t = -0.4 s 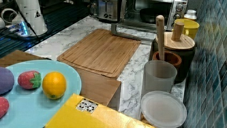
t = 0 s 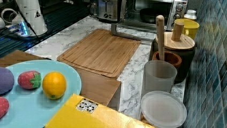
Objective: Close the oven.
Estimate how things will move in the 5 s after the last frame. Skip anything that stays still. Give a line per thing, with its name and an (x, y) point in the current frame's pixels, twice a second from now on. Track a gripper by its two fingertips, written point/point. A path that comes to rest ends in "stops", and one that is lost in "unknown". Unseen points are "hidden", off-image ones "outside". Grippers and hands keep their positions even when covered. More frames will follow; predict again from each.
toaster oven glass door: (138, 30) (138, 30) (138, 30) (138, 30) (138, 30) (138, 30) (138, 30) (138, 30) (138, 30) (138, 30) (140, 24)
robot gripper: outside outside outside (131, 30)/(133, 31) (129, 32)/(132, 33) (128, 35)/(131, 36) (127, 36)/(130, 37) (128, 36)/(131, 36) (129, 35)/(132, 36) (130, 34)/(132, 35) (132, 25)/(135, 26)

